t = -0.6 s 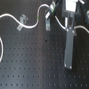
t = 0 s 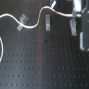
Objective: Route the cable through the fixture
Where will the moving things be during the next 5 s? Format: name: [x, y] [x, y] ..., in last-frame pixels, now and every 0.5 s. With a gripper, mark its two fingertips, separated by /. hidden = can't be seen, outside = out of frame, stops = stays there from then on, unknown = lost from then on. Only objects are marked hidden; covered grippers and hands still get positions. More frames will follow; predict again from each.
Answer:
white cable: [39, 18] [39, 18] [39, 18] [39, 18] [39, 18] [39, 19] [39, 19] [39, 18] [38, 18] [38, 18] [37, 17]
robot gripper: [73, 17]/[74, 18] [72, 18]/[73, 19] [70, 19]/[71, 20] [69, 22]/[70, 23] [69, 28]/[71, 29] [69, 28]/[71, 29] [69, 28]/[71, 29] [68, 28]/[69, 29] [66, 28]/[68, 29] [65, 28]/[66, 29] [63, 28]/[65, 29]

